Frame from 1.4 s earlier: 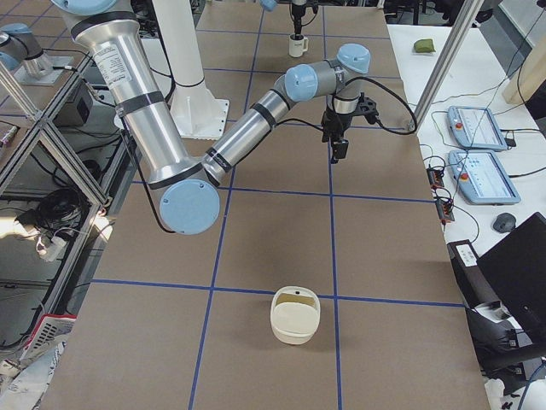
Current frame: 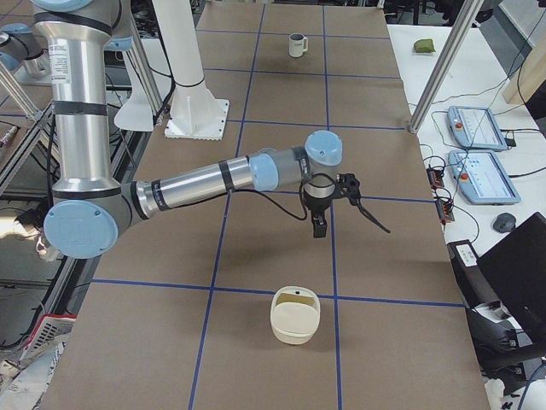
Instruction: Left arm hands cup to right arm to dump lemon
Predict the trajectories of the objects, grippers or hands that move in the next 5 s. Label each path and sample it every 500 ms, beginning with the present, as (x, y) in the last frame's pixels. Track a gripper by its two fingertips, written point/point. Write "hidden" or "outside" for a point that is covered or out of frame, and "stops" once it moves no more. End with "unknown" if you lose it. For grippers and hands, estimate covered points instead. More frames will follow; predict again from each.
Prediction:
robot's right gripper: (313, 208)/(318, 233) (302, 230)/(304, 258) (301, 239)/(303, 268) (301, 248)/(301, 277) (300, 252)/(300, 282) stops

